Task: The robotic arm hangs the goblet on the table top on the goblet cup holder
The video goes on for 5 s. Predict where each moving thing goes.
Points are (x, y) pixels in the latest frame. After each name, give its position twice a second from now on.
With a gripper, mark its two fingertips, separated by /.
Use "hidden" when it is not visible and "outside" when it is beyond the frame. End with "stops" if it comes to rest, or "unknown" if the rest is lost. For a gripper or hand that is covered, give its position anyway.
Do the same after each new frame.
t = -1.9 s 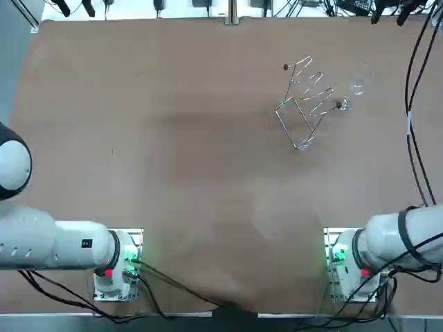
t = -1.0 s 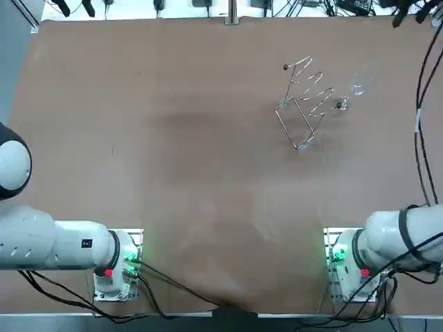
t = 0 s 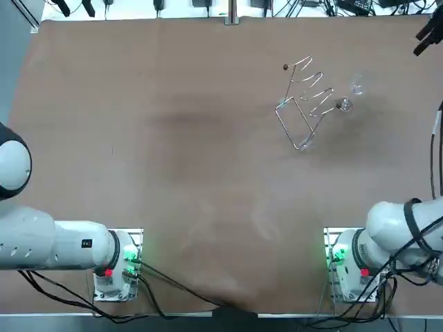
right gripper: (416, 54)/(418, 38) (409, 70)/(406, 52) (402, 83)/(397, 63) (390, 92)/(386, 72) (379, 98)/(374, 80) (370, 103)/(367, 85) (365, 106)/(361, 87) (359, 108)/(356, 89) (353, 108)/(351, 89) (349, 109)/(347, 90) (349, 109)/(346, 90)

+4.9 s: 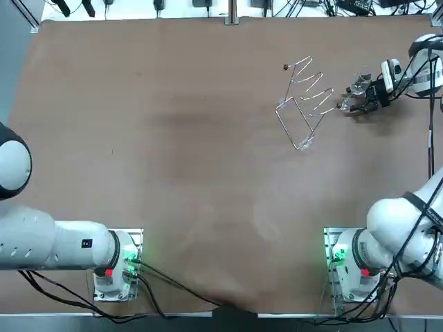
clear glass goblet: (356, 87) (356, 87) (356, 87) (356, 87) (357, 87) (358, 87) (358, 87) (361, 84) (370, 69) (378, 57) (381, 51)
right gripper: (349, 109)/(347, 90) (348, 108)/(346, 90) (346, 107)/(345, 90) (345, 103)/(344, 93) (345, 101)/(344, 94) (346, 101)/(345, 95) (346, 101)/(345, 95) (350, 97)/(348, 91) (363, 85)/(361, 79) (375, 74)/(374, 69) (384, 71)/(382, 66)

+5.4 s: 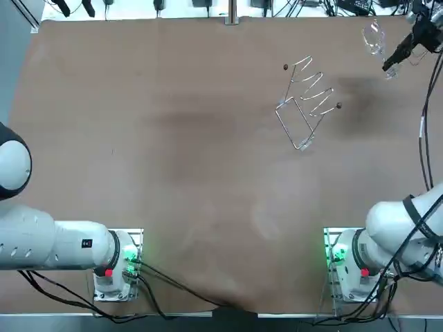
clear glass goblet: (379, 48) (375, 55) (376, 64) (377, 70) (379, 69) (378, 70) (373, 67) (368, 62) (364, 61) (362, 59) (362, 57)
right gripper: (385, 70)/(383, 67) (383, 73)/(382, 71) (384, 77)/(382, 75) (385, 79)/(382, 76) (386, 75)/(383, 72) (385, 76)/(381, 74) (380, 73)/(376, 71) (377, 66)/(373, 65) (371, 64)/(368, 63) (370, 61)/(368, 60) (373, 59)/(370, 57)

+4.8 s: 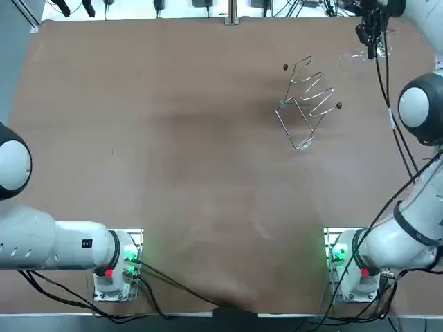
clear glass goblet: (362, 57) (362, 57) (360, 55) (355, 52) (348, 51) (353, 55) (359, 60) (359, 63) (363, 67) (354, 68) (354, 62)
right gripper: (372, 59)/(370, 57) (373, 59)/(370, 57) (372, 56)/(369, 54) (366, 53)/(363, 51) (359, 52)/(356, 50) (364, 56)/(361, 54) (370, 61)/(367, 59) (370, 64)/(368, 63) (373, 68)/(370, 67) (365, 68)/(361, 68) (366, 62)/(363, 61)

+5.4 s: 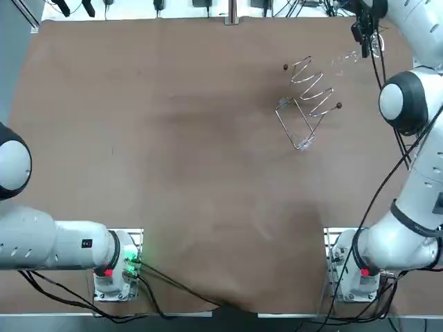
clear glass goblet: (354, 57) (346, 55) (338, 54) (330, 56) (322, 62) (320, 63) (318, 65) (316, 65) (315, 64) (313, 64) (310, 66)
right gripper: (366, 57)/(363, 56) (356, 56)/(354, 55) (347, 55)/(344, 54) (338, 57)/(336, 55) (330, 64)/(327, 62) (328, 65)/(325, 64) (327, 68)/(324, 66) (325, 68)/(322, 66) (324, 66)/(321, 64) (322, 65)/(319, 64) (318, 68)/(315, 66)

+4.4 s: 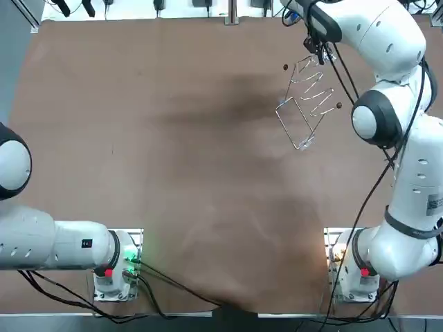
clear glass goblet: (314, 63) (311, 66) (307, 68) (308, 70) (307, 74) (307, 74) (308, 72) (308, 71) (309, 72) (311, 73) (311, 75)
right gripper: (323, 64)/(320, 63) (319, 67)/(316, 65) (316, 70)/(313, 68) (316, 72)/(313, 70) (313, 76)/(310, 74) (313, 76)/(310, 74) (314, 73)/(311, 72) (314, 72)/(311, 70) (314, 73)/(311, 71) (317, 75)/(314, 73) (317, 77)/(315, 75)

